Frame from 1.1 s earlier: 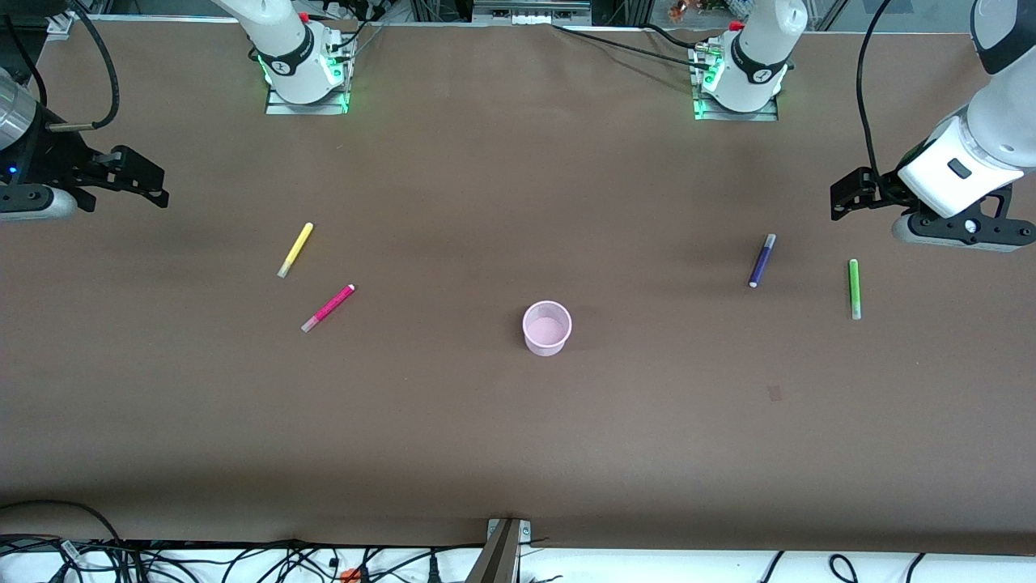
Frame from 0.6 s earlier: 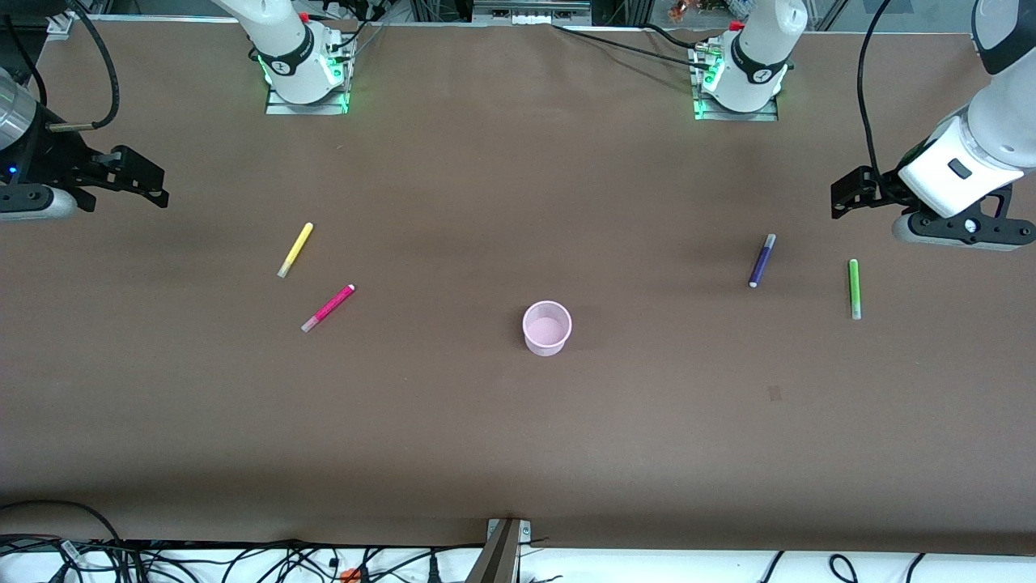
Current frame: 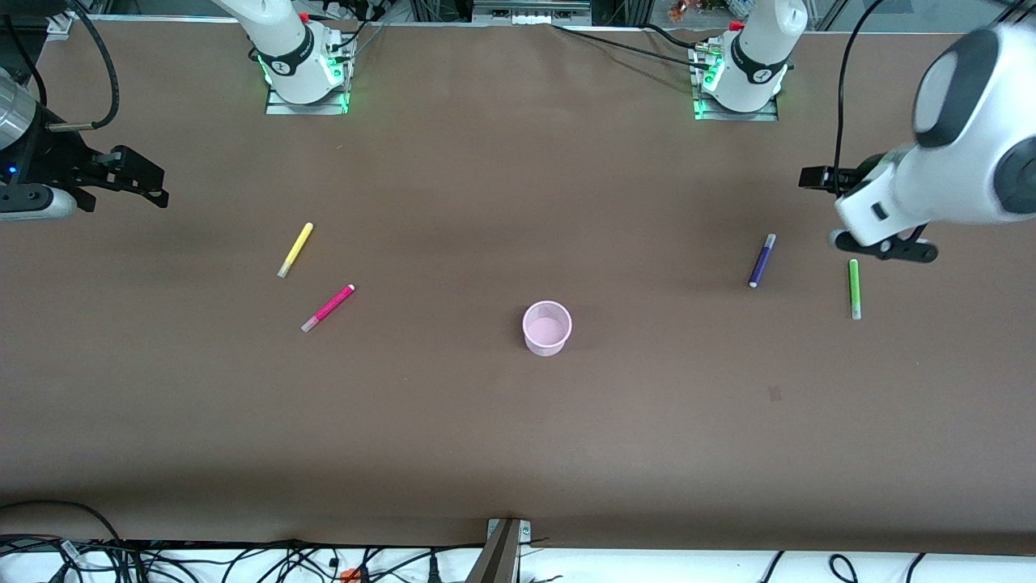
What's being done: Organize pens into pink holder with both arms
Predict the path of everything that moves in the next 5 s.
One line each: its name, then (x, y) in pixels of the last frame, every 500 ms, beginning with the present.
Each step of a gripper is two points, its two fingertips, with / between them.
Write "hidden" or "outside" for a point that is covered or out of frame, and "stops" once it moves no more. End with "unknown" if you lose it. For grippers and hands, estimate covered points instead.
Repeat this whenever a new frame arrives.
purple pen: (762, 261) (762, 261) (762, 261) (762, 261) hidden hidden hidden hidden (644, 304) (565, 311) (556, 317)
robot's left gripper: (810, 180)/(866, 189) (791, 228)/(839, 245) (754, 259)/(796, 277) (740, 269)/(779, 287) (741, 271)/(772, 287) (752, 278)/(759, 282) (767, 282)/(775, 287) (721, 294)/(726, 300) (632, 313)/(635, 321) (560, 308)/(561, 318) (526, 305)/(527, 314)
robot's right gripper: (97, 205)/(163, 202) (97, 205)/(163, 202) (96, 205)/(162, 202) (95, 207)/(161, 204) (97, 225)/(165, 221) (181, 269)/(240, 262) (254, 295)/(303, 300) (316, 299)/(351, 317) (328, 293)/(355, 314) (336, 291)/(352, 303) (341, 294)/(347, 298)

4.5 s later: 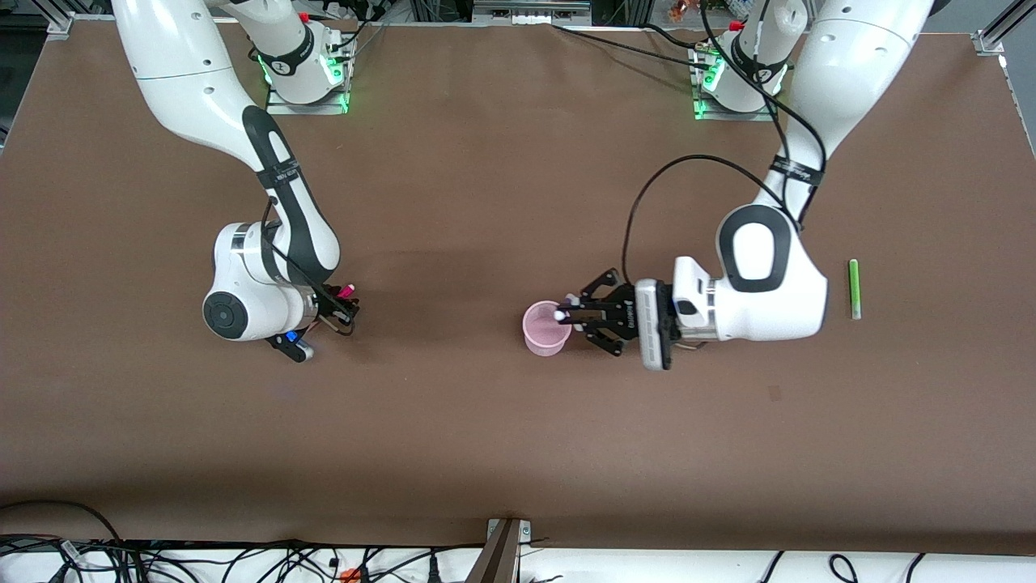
purple pen: (565, 311) (556, 317) (548, 323) (539, 329) stops
pink pen: (329, 308) (345, 302) (361, 297) (377, 291) (455, 290) (534, 289) (563, 292) (563, 303) (557, 314) (552, 325) (552, 325)
robot's left gripper: (560, 309)/(561, 318) (526, 305)/(527, 314) (536, 299)/(537, 326) (590, 277)/(598, 329) (683, 260)/(703, 308) (765, 259)/(815, 295) (839, 231)/(908, 248) (860, 214)/(926, 223) (859, 215)/(925, 223) (862, 216)/(928, 224) (871, 218)/(937, 224)
robot's right gripper: (336, 291)/(352, 303) (341, 294)/(347, 298) (354, 285)/(360, 290) (389, 269)/(394, 275) (442, 270)/(444, 277) (544, 275)/(545, 284) (577, 274)/(577, 282) (577, 288)/(578, 296) (572, 294)/(573, 306) (551, 292)/(555, 331) (479, 303)/(495, 334)

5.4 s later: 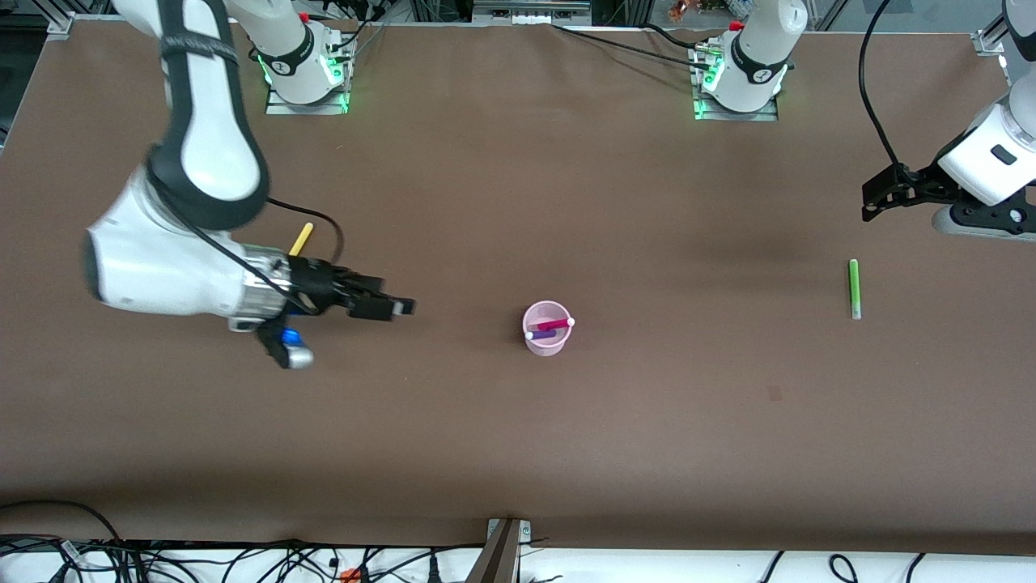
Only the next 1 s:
robot's right gripper: (383, 286)/(411, 306) (258, 242)/(303, 248) (160, 211)/(217, 209)

